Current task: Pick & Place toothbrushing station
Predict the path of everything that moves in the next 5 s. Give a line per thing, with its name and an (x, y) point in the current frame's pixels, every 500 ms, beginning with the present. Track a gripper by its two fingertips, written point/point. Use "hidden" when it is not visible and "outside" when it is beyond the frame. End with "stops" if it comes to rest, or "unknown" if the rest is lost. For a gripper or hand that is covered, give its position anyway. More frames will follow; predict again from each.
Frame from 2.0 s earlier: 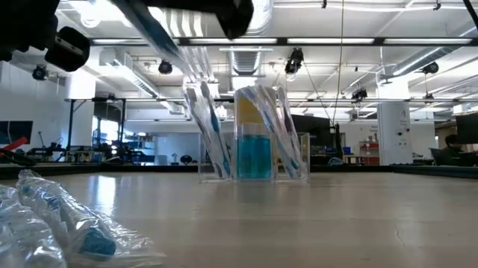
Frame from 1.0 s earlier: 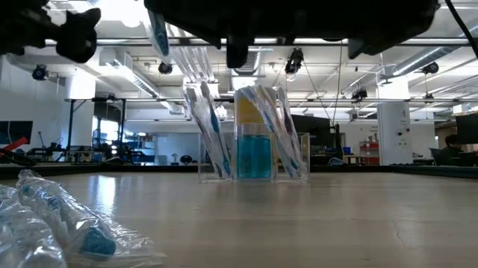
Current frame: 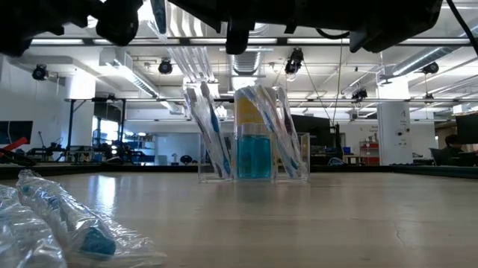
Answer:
wrapped blue toothbrush: (157, 13) (161, 25) (162, 27) (150, 21) (95, 21) (53, 27) (48, 31) (52, 26) (60, 25) (108, 23) (158, 28)
robot's right gripper: outside (157, 1)/(158, 3) (158, 7)/(159, 9) (155, 10)/(160, 17) outside/(168, 18) outside (328, 5)/(328, 5) (358, 28)/(358, 28) (357, 30)/(357, 30) (355, 34)/(355, 34) (356, 28)/(356, 28)

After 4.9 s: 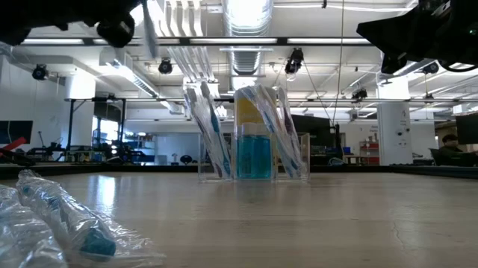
wrapped blue toothbrush: (147, 21) (203, 57) (210, 92) (217, 127) stops
robot's left gripper: outside (202, 41)/(203, 40) (210, 92)/(211, 91) (211, 119)/(213, 119) (207, 111)/(211, 110) (179, 77)/(178, 70) (108, 35)/(98, 24) (71, 17)/(71, 17) (82, 47)/(81, 46) (88, 51)/(88, 51) (88, 53)/(87, 52)
robot's right gripper: (356, 28)/(356, 28) (356, 26)/(356, 26) (356, 26)/(356, 26) (356, 26)/(356, 26) (356, 27)/(356, 27) (358, 30)/(358, 30) (312, 32)/(312, 32) (278, 9)/(278, 9) (246, 40)/(246, 40) (177, 45)/(178, 45) (27, 81)/(73, 105)

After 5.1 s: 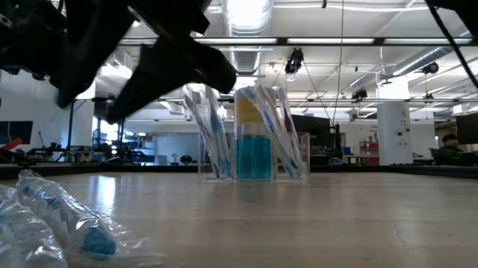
wrapped blue toothbrush: (78, 222) (78, 222) (92, 220) (119, 194) (167, 131) (215, 68) (243, 30) hidden (356, 10) (363, 21) (371, 32)
robot's left gripper: (86, 55)/(85, 54) (86, 54)/(85, 53) (89, 56)/(88, 55) (89, 56)/(88, 55) (91, 42)/(90, 41) (92, 22)/(91, 21) (92, 31)/(91, 30) (100, 38)/(99, 38) (102, 42)/(102, 42) (90, 25)/(90, 24) (90, 22)/(88, 21)
robot's right gripper: (57, 104)/(101, 121) (59, 144)/(112, 158) (35, 172)/(95, 183) (120, 229)/(160, 222) (247, 231)/(254, 218) (236, 188)/(237, 188) outside outside outside outside (379, 2)/(378, 3)

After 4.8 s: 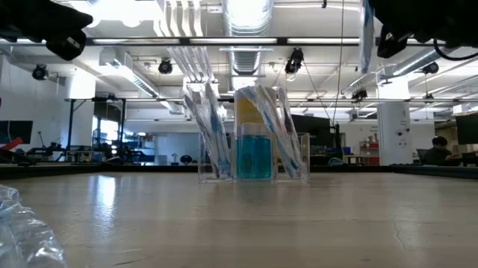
wrapped blue toothbrush: (367, 28) (377, 36) (387, 45) (343, 21) (296, 43) (282, 81) (282, 113) (284, 124) stops
robot's left gripper: (88, 24)/(88, 23) (92, 21)/(91, 21) (96, 25)/(96, 24) (101, 30)/(101, 29) (104, 36)/(104, 36) (105, 34)/(104, 34) (105, 34)/(105, 34) (106, 36)/(106, 35) (107, 36)/(106, 36) (105, 32)/(105, 32) (102, 36)/(102, 36)
robot's right gripper: outside (378, 34)/(378, 34) (384, 41)/(384, 42) outside (281, 19)/(280, 20) (278, 78)/(278, 79) (278, 108)/(278, 108) (280, 124)/(280, 124) (279, 116)/(280, 119) (287, 86)/(289, 95) (278, 26)/(277, 31)

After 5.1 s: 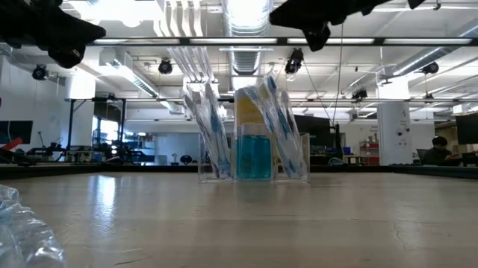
wrapped blue toothbrush: (21, 234) (21, 234) (21, 234) (21, 234) (21, 234) (78, 232) (171, 208) hidden hidden (291, 29) (270, 41)
robot's left gripper: (102, 37)/(101, 36) (99, 42)/(99, 41) (102, 37)/(102, 37) (102, 46)/(101, 45) (102, 49)/(102, 48) (102, 49)/(102, 49) (102, 49)/(102, 49) (99, 34)/(98, 33) (102, 30)/(101, 29) (116, 23)/(116, 23) (127, 20)/(127, 20)
robot's right gripper: (270, 20)/(270, 21) (212, 59)/(212, 59) (60, 59)/(61, 60) outside/(23, 131) outside/(79, 173) outside/(80, 227) (141, 228)/(158, 221) (143, 40)/(143, 41) outside outside (274, 3)/(274, 4)

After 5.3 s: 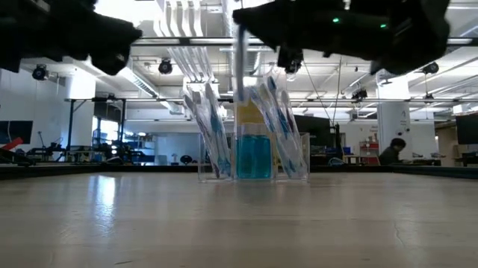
wrapped blue toothbrush: (240, 46) (216, 48) (216, 48) (216, 49) (207, 49) (172, 42) (142, 38) (123, 32) (137, 30) (180, 50) (211, 79)
robot's left gripper: (137, 33)/(131, 27) (188, 43)/(186, 27) (216, 45)/(217, 29) (217, 41)/(216, 32) (215, 39)/(214, 38) (164, 23)/(163, 22) (127, 21)/(126, 20) (123, 25)/(123, 24) (125, 2)/(124, 1) (175, 33)/(174, 32) (213, 78)/(213, 77)
robot's right gripper: (236, 15)/(236, 16) (211, 22)/(212, 23) (212, 25)/(212, 26) (211, 22)/(211, 23) (209, 16)/(210, 20) (273, 1)/(271, 11) (344, 33)/(344, 33) (372, 38)/(372, 38) (374, 42)/(374, 42) (374, 36)/(374, 36) (373, 38)/(373, 38)

